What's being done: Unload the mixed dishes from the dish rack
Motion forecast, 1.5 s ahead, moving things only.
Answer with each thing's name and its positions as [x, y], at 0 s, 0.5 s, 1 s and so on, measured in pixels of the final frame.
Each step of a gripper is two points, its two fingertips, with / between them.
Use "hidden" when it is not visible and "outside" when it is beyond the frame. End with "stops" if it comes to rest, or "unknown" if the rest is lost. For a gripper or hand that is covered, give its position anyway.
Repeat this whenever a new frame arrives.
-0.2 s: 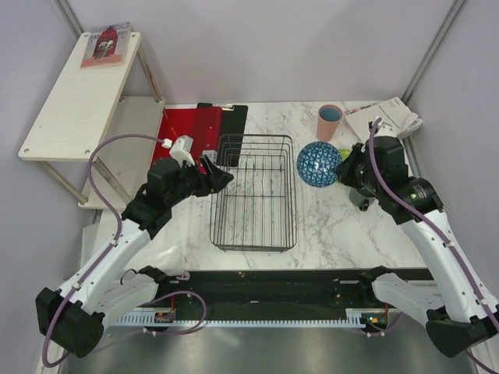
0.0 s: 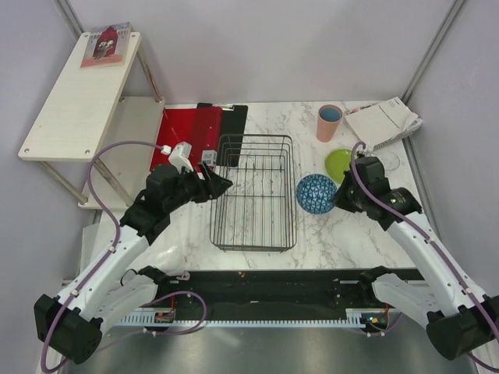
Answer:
robot's left gripper: [217, 184]/[231, 181] [218, 195]/[231, 192] [218, 198]/[232, 194] [218, 201]/[232, 196]

